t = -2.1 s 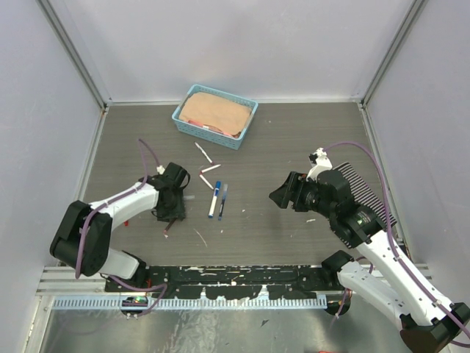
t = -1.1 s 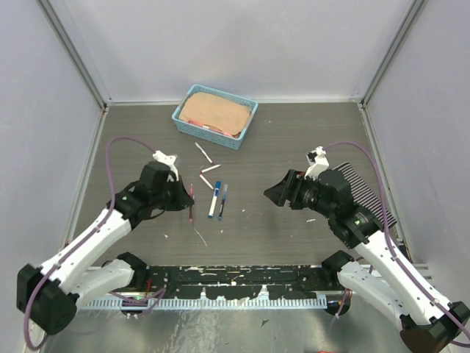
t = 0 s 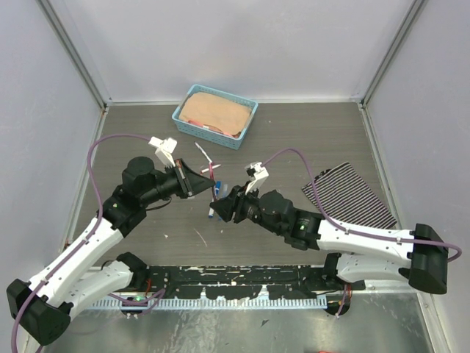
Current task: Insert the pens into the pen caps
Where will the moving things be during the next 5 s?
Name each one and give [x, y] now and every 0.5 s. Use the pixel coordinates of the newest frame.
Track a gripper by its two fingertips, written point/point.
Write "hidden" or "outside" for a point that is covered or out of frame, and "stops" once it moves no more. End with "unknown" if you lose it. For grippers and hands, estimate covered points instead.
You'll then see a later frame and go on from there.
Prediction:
red pen: [213, 182] [211, 179] [205, 173] [199, 171] [167, 166] [145, 176] [144, 181] stops
robot's left gripper: [213, 182]/[213, 182] [213, 181]/[214, 181] [213, 182]/[213, 182] [207, 177]/[207, 177] [170, 172]/[170, 172] [149, 179]/[149, 179] [149, 185]/[149, 185] stops
robot's right gripper: [211, 203]/[219, 200] [212, 199]/[213, 198] [206, 193]/[207, 193] [203, 195]/[215, 190] [197, 201]/[214, 194] [184, 196]/[202, 193] [184, 198]/[201, 196] [182, 199]/[197, 197] [184, 199]/[196, 196] [184, 200]/[194, 197] [204, 222]/[213, 215]

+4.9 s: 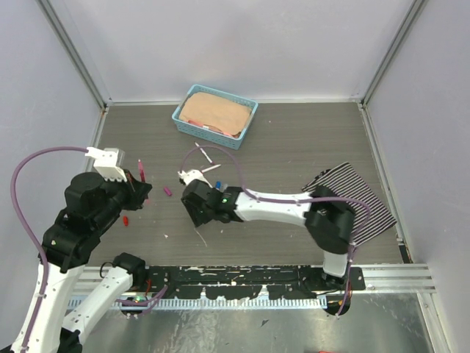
red pen: [143, 181] [156, 177] [159, 176] [162, 176] [164, 178] stops
clear pen cap: hidden hidden hidden [242, 243] hidden hidden hidden hidden hidden [251, 226] [251, 226]
robot's left gripper: [148, 184]/[148, 184] [163, 181]/[163, 181] [164, 180]/[164, 180] [166, 181]/[166, 181] [168, 183]/[168, 183] stops
robot's right gripper: [195, 217]/[204, 211] [240, 245]/[246, 235] [238, 249]/[246, 235] [229, 225]/[247, 216] [232, 241]/[250, 242] [236, 239]/[250, 241] [240, 242]/[249, 243] [241, 240]/[246, 239] [249, 221]/[255, 219] stops

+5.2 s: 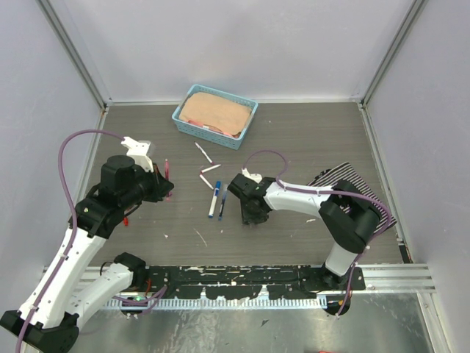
red pen: [167, 179] [166, 179] [189, 185] [236, 202] [248, 199] [248, 199] [247, 198] [247, 196] [245, 197] [244, 197] [242, 193]
clear pen cap: [251, 226] [250, 224] [256, 210] [261, 176] [264, 164] [257, 167] [253, 170] [253, 171] [250, 174] [249, 174] [245, 171]
robot's left gripper: [170, 184]/[170, 184] [169, 184]/[169, 184] [193, 191]/[193, 191] [239, 207]/[239, 207] [251, 202]/[251, 202] [251, 202]/[251, 202] [250, 201]/[250, 201] [250, 201]/[250, 201] [249, 201]/[249, 201] [248, 200]/[248, 200] [247, 195]/[247, 195]
robot's right gripper: [249, 222]/[257, 222] [252, 222]/[255, 221] [253, 208]/[256, 207] [261, 175]/[264, 175] [262, 163]/[265, 163] [254, 167]/[256, 167] [253, 169]/[255, 169] [252, 170]/[255, 170] [250, 174]/[252, 174] [248, 175]/[250, 174] [244, 175]/[249, 173]

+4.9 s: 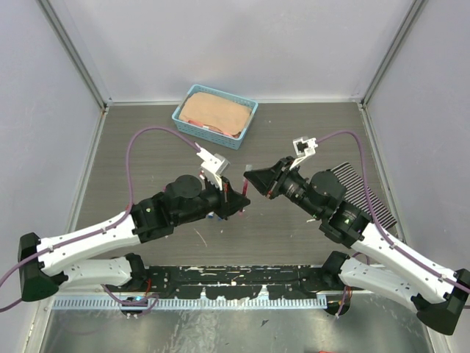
red pen: [243, 196] [240, 186] [242, 191] [241, 193] [240, 195] [239, 197] [239, 201] [237, 208] [236, 212] [241, 210] [238, 199]
clear pen cap: [247, 173] [242, 165] [243, 171] [243, 174] [243, 176] [243, 179] [243, 185] [242, 192] [242, 196] [248, 196] [241, 181]
robot's left gripper: [247, 198]/[247, 198] [245, 191]/[245, 191] [246, 195]/[246, 195] [247, 196]/[247, 196] [245, 197]/[245, 197] [244, 198]/[244, 198] [243, 204]/[243, 204] [242, 208]/[242, 208] [239, 212]/[239, 212] [243, 213]/[243, 213] [243, 202]/[243, 202]
robot's right gripper: [245, 173]/[248, 172] [249, 170]/[263, 166] [238, 156]/[250, 152] [239, 161]/[242, 160] [238, 165]/[241, 163] [238, 168]/[242, 167] [233, 179]/[236, 178] [237, 183]/[241, 182] [237, 188]/[241, 187] [243, 187]/[247, 186] [250, 194]/[263, 189]

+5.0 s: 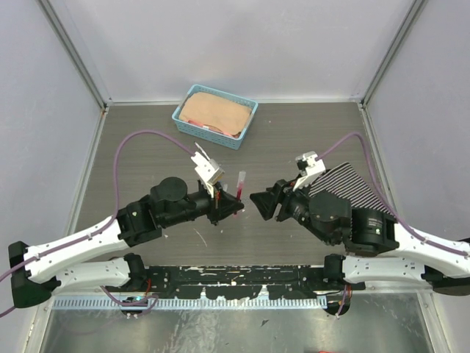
red pen: [238, 199] [231, 204] stops
clear pen cap: [241, 179] hidden hidden hidden hidden hidden [234, 193] stops
robot's left gripper: [242, 202]/[242, 202] [230, 209]/[230, 209] [232, 214]/[232, 214] [232, 209]/[232, 209] [229, 210]/[231, 211] [228, 209]/[233, 210] [222, 184]/[229, 185] [172, 189]/[182, 189] [169, 195]/[180, 193] [164, 192]/[174, 189] [181, 171]/[191, 168]
robot's right gripper: [251, 194]/[265, 189] [263, 178]/[283, 178] [278, 184]/[300, 187] [287, 187]/[309, 191] [286, 190]/[309, 194] [285, 191]/[308, 195] [287, 189]/[310, 193] [286, 188]/[308, 190] [279, 193]/[302, 194] [278, 197]/[301, 198] [277, 200]/[299, 201]

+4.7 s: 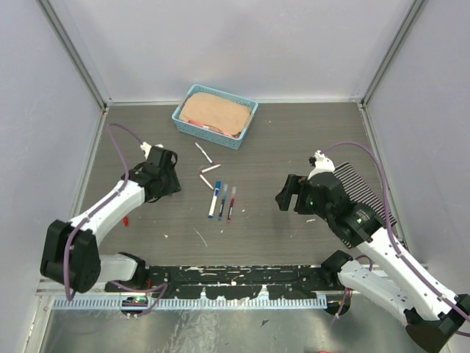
white pen with magenta tip: [204, 153] [204, 153] [204, 153] [204, 153] [201, 154] [192, 152] [194, 157] [227, 184] [236, 188] [234, 186] [230, 184]
robot's left gripper: [166, 191]/[177, 187] [189, 162]/[198, 159] [196, 154]/[206, 151] [198, 155]/[207, 152] [200, 154]/[203, 153] [193, 158]/[194, 158] [190, 153]/[191, 153] [232, 190]/[232, 190] [236, 191]/[237, 191] stops
robot's right gripper: [277, 198]/[300, 199] [277, 200]/[300, 201] [278, 202]/[301, 203] [278, 203]/[301, 205] [278, 204]/[301, 205] [279, 204]/[302, 205] [271, 190]/[292, 191] [249, 167]/[263, 170] [232, 179]/[239, 181] stops

